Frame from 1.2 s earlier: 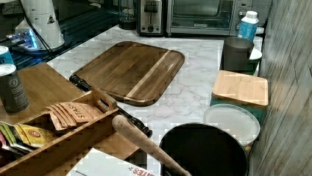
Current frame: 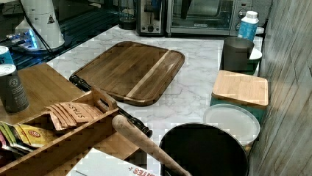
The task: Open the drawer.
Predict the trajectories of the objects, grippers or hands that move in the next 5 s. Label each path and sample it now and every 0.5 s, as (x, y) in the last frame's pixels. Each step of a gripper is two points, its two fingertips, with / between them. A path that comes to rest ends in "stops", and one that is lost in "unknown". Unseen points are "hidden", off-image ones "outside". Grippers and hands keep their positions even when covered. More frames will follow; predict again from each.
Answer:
wooden drawer with black handle: (81, 120) (81, 120) (81, 120) (81, 120) (81, 120) (81, 120) (81, 120) (81, 120) (81, 120) (83, 119) (94, 112)
black robot gripper: (151, 24)/(183, 19) (137, 53)/(168, 47) (124, 73)/(155, 66) (112, 79)/(146, 72) (105, 84)/(140, 80) (100, 89)/(134, 87) (97, 94)/(130, 95) (97, 100)/(130, 103) (96, 101)/(130, 107) (97, 100)/(133, 108) (110, 96)/(143, 100)

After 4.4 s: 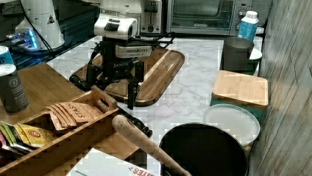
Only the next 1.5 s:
wooden drawer with black handle: (81, 120) (92, 114) (103, 107) (114, 100)
black robot gripper: (95, 101)/(131, 109) (108, 97)/(141, 102) (120, 93)/(150, 95) (133, 89)/(160, 87)

